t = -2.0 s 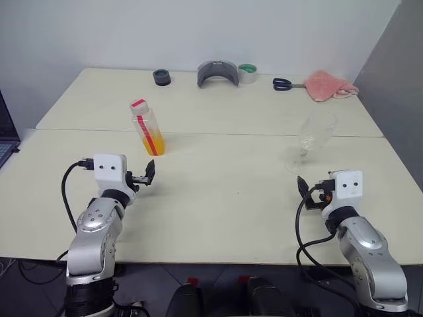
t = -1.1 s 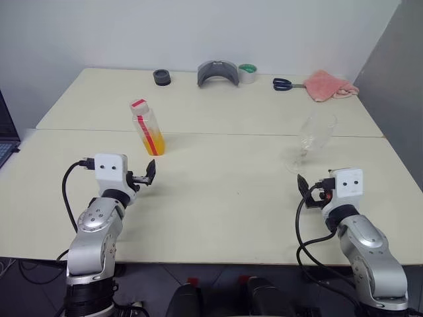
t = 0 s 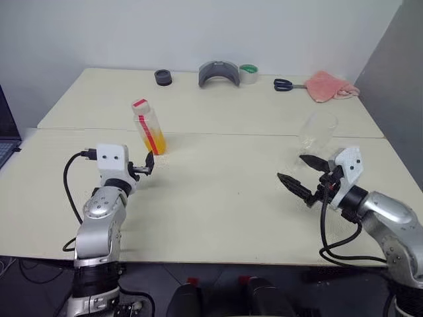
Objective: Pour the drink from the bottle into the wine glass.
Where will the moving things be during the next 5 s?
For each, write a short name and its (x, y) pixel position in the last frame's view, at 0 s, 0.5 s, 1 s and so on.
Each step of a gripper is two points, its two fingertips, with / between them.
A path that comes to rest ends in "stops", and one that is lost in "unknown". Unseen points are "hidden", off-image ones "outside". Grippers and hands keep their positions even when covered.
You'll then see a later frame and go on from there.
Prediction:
clear bottle of orange drink: (148, 129) (153, 127) (153, 127) (153, 127) (154, 127) (155, 127) (213, 128) (240, 138) (247, 144) stops
white bottle cap with red stripe: (140, 106) (145, 105) (145, 105) (146, 104) (148, 104) (151, 104) (212, 102) (243, 111) (251, 119) stops
clear wine glass: (311, 141) (316, 142) (316, 142) (317, 142) (318, 143) stops
left gripper: (151, 151)/(114, 149) (159, 142)/(123, 140) (166, 127)/(131, 125) (170, 117)/(136, 115) (170, 114)/(139, 112) (164, 111)/(143, 110) (226, 114)/(204, 108) (255, 132)/(243, 120) (265, 139)/(255, 126) stops
right gripper: (277, 173)/(299, 156) (263, 170)/(283, 150) (263, 161)/(283, 140) (264, 157)/(285, 137) (264, 157)/(286, 137) (264, 159)/(286, 140) (256, 123)/(281, 102) (253, 125)/(274, 107) (244, 118)/(267, 99) (240, 118)/(262, 99) (237, 121)/(259, 102)

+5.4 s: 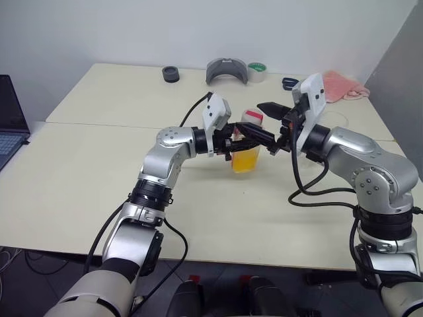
clear bottle of orange drink: (247, 143) (247, 144) (246, 146) (246, 146) (246, 145) (247, 150) (244, 155) (241, 154) (243, 147) (247, 147) (247, 147)
white bottle cap with red stripe: (252, 118) (252, 119) (251, 120) (250, 118) (250, 118) (251, 122) (247, 127) (242, 124) (245, 117) (249, 119) (249, 119)
left gripper: (265, 138)/(255, 125) (265, 139)/(255, 126) (265, 141)/(255, 128) (265, 141)/(255, 128) (265, 141)/(255, 127) (266, 145)/(257, 132) (263, 152)/(255, 138) (260, 150)/(251, 136) (260, 143)/(251, 129) (263, 145)/(255, 130) (264, 145)/(255, 130)
right gripper: (235, 124)/(256, 105) (233, 124)/(254, 106) (233, 121)/(255, 102) (233, 121)/(256, 102) (237, 117)/(251, 104) (238, 122)/(248, 109) (240, 136)/(246, 113) (245, 143)/(250, 111) (227, 126)/(249, 97) (225, 119)/(251, 96) (230, 116)/(244, 103)

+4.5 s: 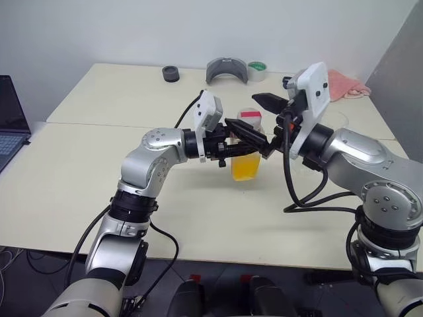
clear bottle of orange drink: (247, 147) (247, 147) (243, 153) (241, 156) (242, 152) (243, 148) (241, 147) (237, 150) (239, 154) (241, 153) (241, 150)
white bottle cap with red stripe: (249, 119) (249, 119) (245, 121) (243, 124) (244, 120) (245, 117) (244, 117) (238, 120) (239, 124) (241, 121) (243, 119)
left gripper: (263, 145)/(255, 130) (264, 145)/(255, 130) (264, 151)/(256, 135) (262, 155)/(255, 139) (262, 150)/(255, 134) (262, 145)/(255, 130) (260, 145)/(253, 129) (257, 148)/(250, 133) (260, 153)/(253, 137) (261, 150)/(253, 135) (261, 148)/(253, 133)
right gripper: (225, 119)/(251, 96) (230, 116)/(244, 103) (227, 124)/(233, 107) (226, 139)/(227, 112) (226, 129)/(232, 107) (225, 119)/(238, 103) (224, 117)/(236, 103) (220, 125)/(226, 107) (219, 145)/(216, 117) (228, 140)/(237, 107) (225, 127)/(248, 97)

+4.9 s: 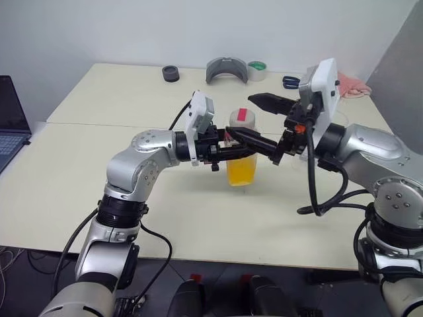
white bottle cap with red stripe: (243, 120) (243, 119) (244, 118) (244, 119) (244, 120) (243, 120) (243, 120) (243, 120) (243, 120) (243, 120) (249, 126)
right gripper: (225, 128)/(248, 98) (225, 122)/(249, 93) (227, 119)/(252, 91) (233, 122)/(257, 93) (237, 124)/(262, 94) (241, 125)/(265, 96) (243, 124)/(266, 96) (241, 128)/(263, 99) (234, 129)/(254, 100) (229, 122)/(243, 103) (236, 124)/(246, 111)

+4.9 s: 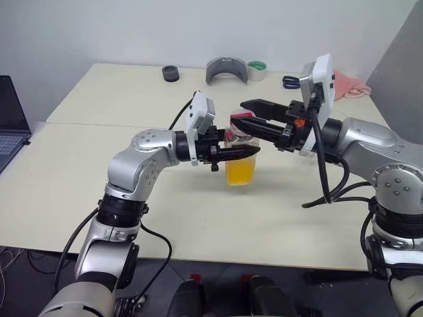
clear bottle of orange drink: (241, 150) (241, 150) (241, 150) (241, 149) (238, 146) (195, 124) (155, 115) (153, 127) (150, 128) stops
white bottle cap with red stripe: (243, 120) (273, 149) (304, 177) (316, 195) stops
left gripper: (260, 149)/(252, 133) (260, 148)/(252, 133) (260, 148)/(252, 132) (260, 147)/(252, 132) (257, 143)/(248, 128) (210, 116)/(194, 108) (164, 100)/(143, 99) (164, 112)/(138, 112) (167, 122)/(132, 121) (170, 143)/(134, 140) (197, 169)/(170, 154)
right gripper: (230, 119)/(240, 104) (261, 145)/(273, 136) (292, 171)/(305, 167) (304, 187)/(323, 181) (285, 176)/(308, 154) (258, 150)/(277, 119) (243, 143)/(263, 115) (241, 139)/(260, 110) (241, 139)/(261, 112) (249, 150)/(271, 127) (278, 165)/(304, 152)

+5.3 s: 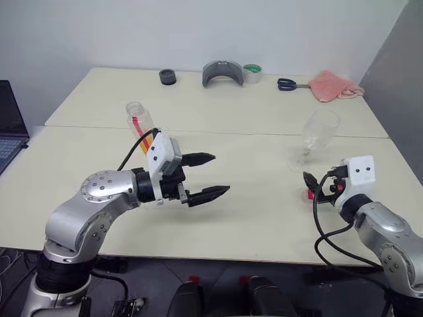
clear wine glass: (315, 139) (315, 139) (316, 138) (317, 138) (301, 135) (240, 130) (233, 140) (234, 140) stops
left gripper: (231, 187)/(216, 157) (223, 186)/(208, 157) (222, 183)/(207, 156) (222, 181)/(205, 154) (215, 180)/(199, 153) (182, 201)/(157, 183) (175, 199)/(147, 184) (167, 185)/(138, 172) (157, 170)/(128, 162) (150, 156)/(121, 151) (155, 146)/(126, 140)
right gripper: (303, 172)/(334, 167) (296, 171)/(325, 167) (298, 163)/(318, 160) (300, 155)/(310, 153) (286, 150)/(293, 148) (233, 146)/(239, 143) (225, 154)/(232, 151) (232, 164)/(246, 150) (243, 175)/(259, 151) (249, 180)/(267, 151) (250, 180)/(270, 152)

